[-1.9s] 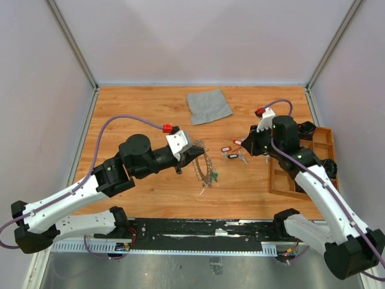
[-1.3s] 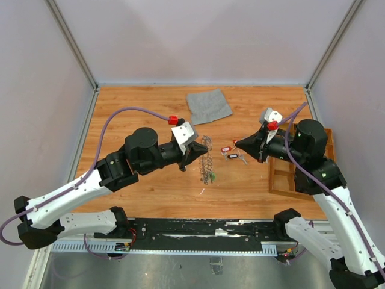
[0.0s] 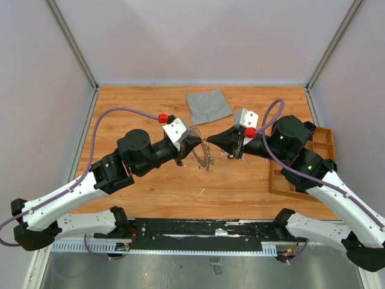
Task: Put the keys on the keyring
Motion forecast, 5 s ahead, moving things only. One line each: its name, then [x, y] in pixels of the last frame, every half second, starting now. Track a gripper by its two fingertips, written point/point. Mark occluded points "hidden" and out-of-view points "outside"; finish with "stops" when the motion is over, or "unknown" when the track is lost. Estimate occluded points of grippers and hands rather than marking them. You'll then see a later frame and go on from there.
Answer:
large metal keyring with small loops: [202, 149] [202, 151] [204, 152] [205, 151] [205, 152] [203, 155] [204, 161] [205, 166] [203, 171] stops
key with red tag: [208, 145] [207, 143] [208, 142] [207, 143] [206, 144] [206, 148] [206, 155] [206, 161] [206, 165] stops
robot's left gripper: [201, 139]/[201, 139] [201, 139]/[201, 139] [201, 139]/[201, 139] [201, 138]/[201, 138] [202, 138]/[202, 138] [202, 141]/[202, 141] [205, 153]/[205, 153] [203, 156]/[203, 156] stops
robot's right gripper: [207, 139]/[207, 139] [205, 137]/[205, 137] [206, 134]/[206, 134] [207, 136]/[207, 135] [207, 136]/[207, 136] [212, 141]/[214, 137] [210, 154]/[212, 145] [207, 163]/[207, 154] stops

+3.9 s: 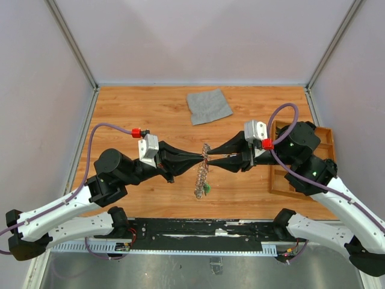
large metal keyring with small loops: [203, 172] [203, 171] [203, 170] [203, 170] [203, 172] [204, 171] [209, 170] [217, 172] [216, 173] [214, 173] [211, 173]
key with red tag: [206, 165] [206, 165] [206, 166] [206, 166] [206, 167] [208, 167] [214, 166] [222, 169] [222, 170] [221, 171] [218, 170]
robot's left gripper: [203, 157]/[203, 157] [204, 158]/[204, 158] [204, 158]/[204, 158] [203, 158]/[203, 158] [203, 158]/[203, 158] [203, 158]/[203, 158] [203, 152]/[205, 162] [208, 151]/[211, 163] [213, 157]/[215, 163] [214, 159]/[215, 164] [215, 160]/[215, 163]
robot's right gripper: [207, 161]/[206, 154] [205, 161]/[205, 156] [205, 161]/[205, 155] [206, 161]/[206, 157] [206, 160]/[206, 157] [205, 159]/[205, 158] [212, 159]/[212, 159] [221, 161]/[221, 161] [219, 165]/[219, 165] [218, 163]/[218, 163] [216, 163]/[216, 163]

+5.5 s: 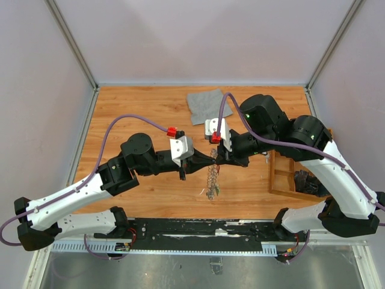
large metal keyring with small loops: [212, 175] [210, 175] [208, 175] [208, 176] [208, 178] [208, 178] [207, 178] stops
key with red tag: [218, 170] [216, 169] [214, 169] [213, 170] [212, 172] [213, 173] [211, 172] [209, 173] stops
robot's left gripper: [215, 161]/[215, 161] [214, 160]/[214, 160] [211, 163]/[211, 163] [209, 165]/[209, 165] [209, 165]/[209, 165] [209, 166]/[209, 166] [209, 165]/[209, 165] [208, 165]/[208, 165] stops
robot's right gripper: [216, 163]/[216, 162] [218, 162]/[219, 154] [214, 160]/[216, 152] [212, 167]/[214, 159] [211, 166]/[211, 165] [212, 167]/[212, 167] [212, 166]/[212, 166] [210, 168]/[211, 165] [217, 165]/[218, 160] [209, 165]/[209, 159] [207, 166]/[207, 160]

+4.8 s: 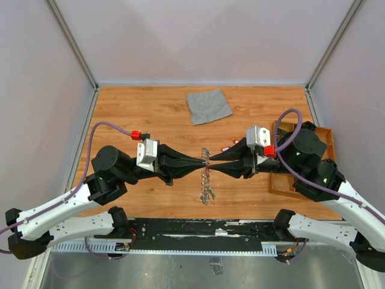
large metal keyring with small loops: [206, 176] [204, 176] [203, 178] [211, 176] [215, 178] [215, 178] [214, 178] [213, 179] [212, 178] [208, 177] [204, 175]
key with red tag: [207, 171] [208, 171] [209, 174] [217, 172] [221, 173] [220, 174] [219, 174] [219, 175] [217, 174] [213, 171] [210, 169]
robot's left gripper: [205, 163]/[205, 163] [205, 163]/[205, 163] [206, 160]/[206, 167] [206, 155]/[207, 169] [211, 157]/[213, 169] [214, 160]/[215, 168] [215, 162]/[216, 167] [215, 163]/[216, 167] [215, 166]/[215, 166] [210, 164]/[210, 164] [207, 162]/[207, 162]
robot's right gripper: [208, 166]/[208, 159] [206, 164]/[206, 163] [208, 166]/[208, 166] [217, 164]/[217, 164] [220, 166]/[220, 166] [218, 168]/[218, 168] [218, 168]/[218, 168] [217, 168]/[217, 168] [216, 167]/[216, 166] [216, 168]/[216, 161] [211, 163]/[212, 156]

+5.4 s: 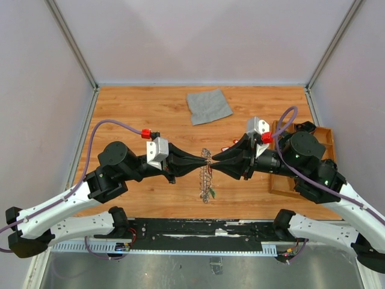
robot's right gripper: [210, 164]/[211, 158] [210, 163]/[211, 160] [210, 163]/[210, 163] [208, 164]/[208, 163] [207, 167]/[207, 165] [213, 167]/[214, 163] [211, 165]/[212, 160] [208, 163]/[209, 163] stops

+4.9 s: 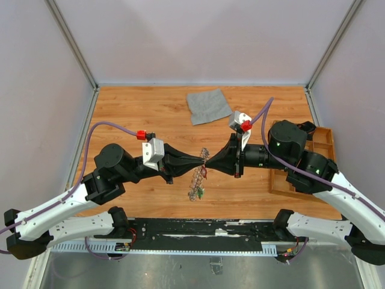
large metal keyring with small loops: [199, 174] [203, 175] [203, 174] [203, 175] [202, 175] [205, 175] [210, 175] [215, 175] [217, 176] [216, 178] [214, 180]
key with red tag: [204, 172] [206, 173] [206, 173] [207, 173] [206, 173] [209, 173] [214, 173] [219, 173] [222, 175] [219, 176] [218, 177]
robot's left gripper: [204, 161]/[204, 161] [204, 161]/[204, 161] [204, 161]/[204, 161] [204, 161]/[204, 161] [204, 161]/[204, 161] [204, 161]/[204, 161] [205, 158]/[205, 166] [205, 158]/[207, 165] [211, 160]/[212, 165] [215, 163]/[216, 169] [216, 167]/[216, 167]
robot's right gripper: [205, 163]/[205, 163] [219, 161]/[220, 156] [209, 163]/[210, 157] [206, 163]/[207, 159] [205, 164]/[205, 161] [204, 163]/[204, 163] [210, 161]/[210, 161] [220, 164]/[220, 164] [220, 168]/[220, 167] [219, 169]/[219, 169] [217, 169]/[217, 169]

